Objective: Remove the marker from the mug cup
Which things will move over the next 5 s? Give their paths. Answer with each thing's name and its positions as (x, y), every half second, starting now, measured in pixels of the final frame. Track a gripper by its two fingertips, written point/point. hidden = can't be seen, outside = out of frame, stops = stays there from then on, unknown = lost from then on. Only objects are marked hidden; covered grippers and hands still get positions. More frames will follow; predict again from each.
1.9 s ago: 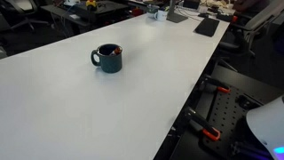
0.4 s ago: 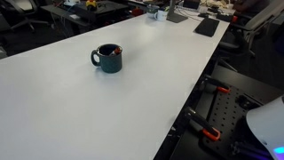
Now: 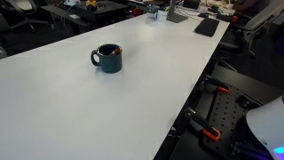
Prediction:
gripper: outside outside outside outside outside outside outside outside outside outside (104, 7)/(125, 12)

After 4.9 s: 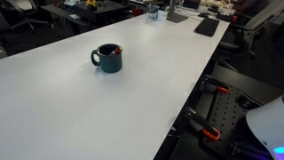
gripper: (102, 2)/(124, 7) (105, 9)/(125, 13) (102, 27)/(123, 28) (103, 33)/(123, 34) (105, 40)/(125, 40) (106, 42)/(126, 42) (108, 42)/(127, 41) (127, 36)/(146, 33) (125, 37)/(144, 35) (112, 40)/(132, 36) (109, 44)/(129, 39)

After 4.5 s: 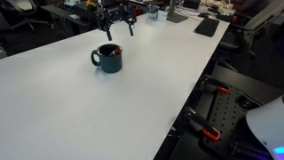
gripper: (112, 41)/(131, 36) (109, 44)/(129, 39) (109, 51)/(129, 45) (108, 54)/(127, 48) (117, 56)/(124, 54) (117, 55)/(123, 53) (108, 49)/(126, 44) (106, 42)/(125, 37) (104, 36)/(123, 33) (100, 34)/(120, 31) (104, 43)/(123, 38)

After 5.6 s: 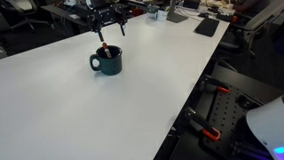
white marker with red cap: (109, 55) (110, 55) (111, 55) (113, 54) (118, 55) (117, 53) (106, 42) (95, 24) (95, 9) (109, 13) (120, 31)
dark green mug: (107, 60) (107, 60) (107, 60) (107, 60) (113, 60) (115, 60) (113, 59) stops
gripper: (104, 41)/(123, 36) (103, 42)/(123, 37) (105, 47)/(124, 40) (111, 47)/(120, 44) (114, 46)/(117, 45) (114, 44)/(116, 43) (101, 30)/(104, 30) (87, 9)/(91, 8) outside (107, 0)/(110, 0) (118, 20)/(121, 20)

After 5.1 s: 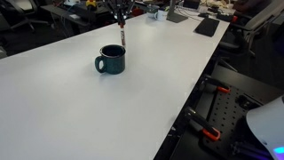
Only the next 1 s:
white marker with red cap: (123, 36) (129, 46) (130, 49)
gripper: (120, 24)/(123, 24) (127, 36)/(130, 36) (126, 37)/(133, 37)

